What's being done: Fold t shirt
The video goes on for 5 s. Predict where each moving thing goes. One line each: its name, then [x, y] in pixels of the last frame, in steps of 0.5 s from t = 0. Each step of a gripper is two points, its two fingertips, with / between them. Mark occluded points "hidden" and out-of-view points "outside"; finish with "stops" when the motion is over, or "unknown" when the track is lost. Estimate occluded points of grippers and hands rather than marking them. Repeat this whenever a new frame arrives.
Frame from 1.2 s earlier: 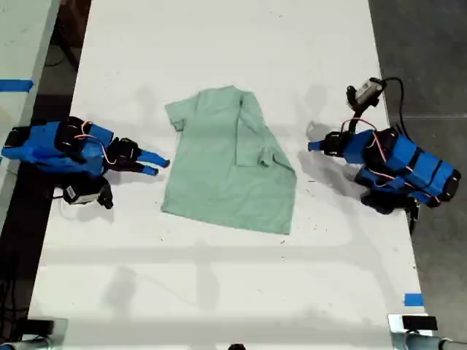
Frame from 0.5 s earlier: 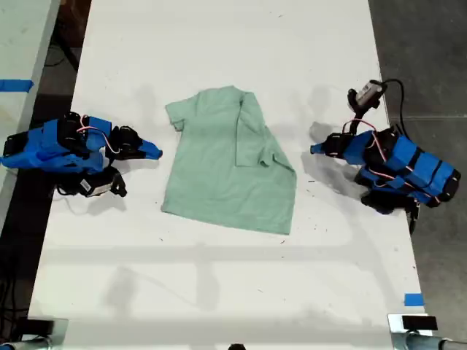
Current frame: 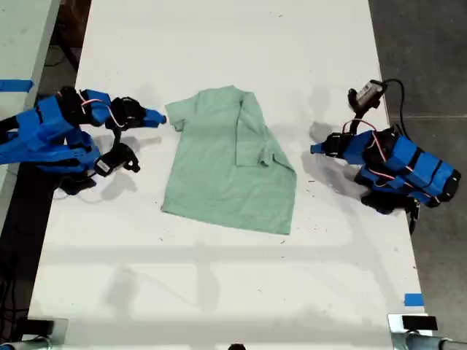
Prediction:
robot's left gripper: [163, 123]/[167, 122] [174, 101]/[182, 99] [173, 102]/[181, 101] [180, 100]/[181, 100] [226, 122]/[226, 122] [215, 103]/[216, 103] [160, 103]/[160, 103] [160, 133]/[160, 133] stops

